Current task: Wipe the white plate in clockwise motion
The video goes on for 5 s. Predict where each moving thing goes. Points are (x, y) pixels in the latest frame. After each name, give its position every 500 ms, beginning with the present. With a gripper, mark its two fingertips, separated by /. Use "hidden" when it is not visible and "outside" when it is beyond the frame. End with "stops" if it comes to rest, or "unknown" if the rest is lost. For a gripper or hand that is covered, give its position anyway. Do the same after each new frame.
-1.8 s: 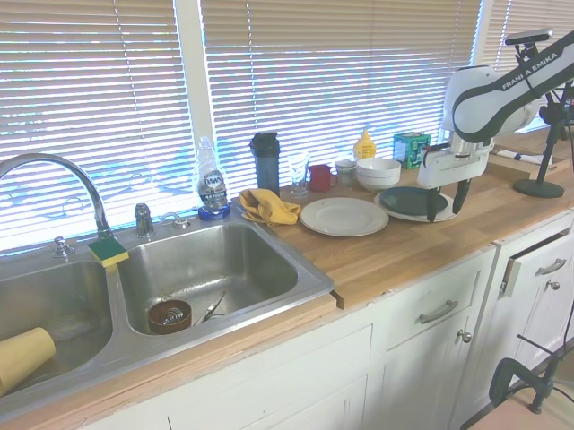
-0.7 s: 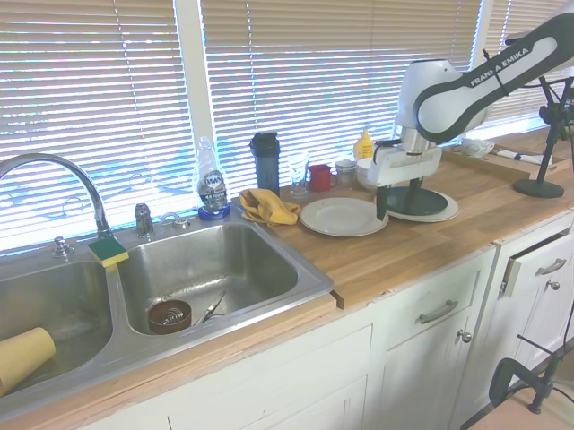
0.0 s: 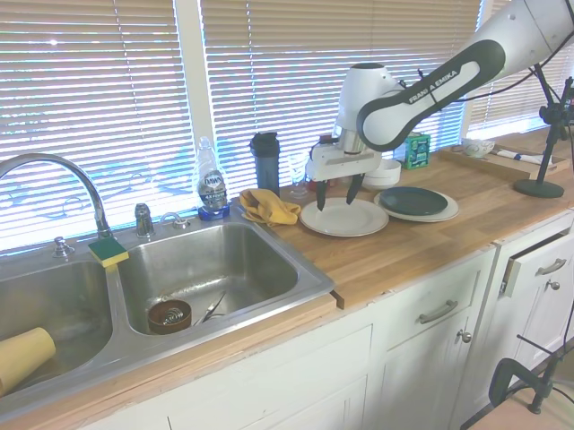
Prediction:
yellow cloth: (268, 207) (268, 207) (268, 207) (268, 207) (268, 207) (270, 209) (273, 209) (278, 196) (284, 176) (311, 165) (352, 177)
gripper: (347, 200)/(322, 206) (328, 192)/(304, 199) (302, 210)/(277, 218) (287, 205)/(263, 214) (286, 203)/(262, 211) (284, 209)/(259, 214) (282, 216)/(270, 218) (273, 212)/(269, 213) (273, 182)/(271, 182) (313, 160)/(310, 160) (359, 175)/(356, 175)

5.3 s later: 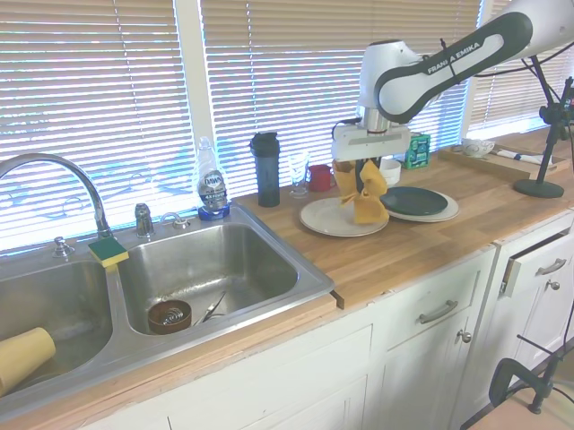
yellow cloth: (361, 190) (352, 203) (340, 211) (343, 205) (356, 202) (366, 208) (355, 217) (336, 219) (327, 212) (336, 201) (355, 200)
gripper: (367, 190)/(364, 191) (360, 215)/(358, 216) (341, 221)/(339, 221) (345, 212)/(343, 213) (358, 209)/(355, 209) (374, 216)/(371, 217) (358, 227)/(356, 228) (339, 227)/(336, 228) (328, 217)/(325, 218) (339, 206)/(336, 207) (358, 205)/(355, 205)

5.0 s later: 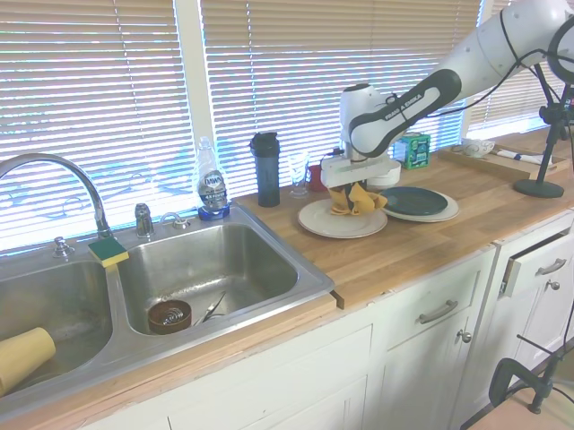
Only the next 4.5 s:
yellow cloth: (355, 200) (363, 208) (357, 210) (373, 199) (401, 202) (404, 235) (386, 247) (379, 246) stops
gripper: (358, 205)/(355, 205) (367, 217)/(365, 218) (357, 214)/(354, 215) (378, 197)/(375, 197) (410, 203)/(407, 203) (418, 239)/(415, 239) (391, 257)/(389, 257) (382, 261)/(379, 261) (381, 260)/(379, 260) (384, 254)/(372, 258)

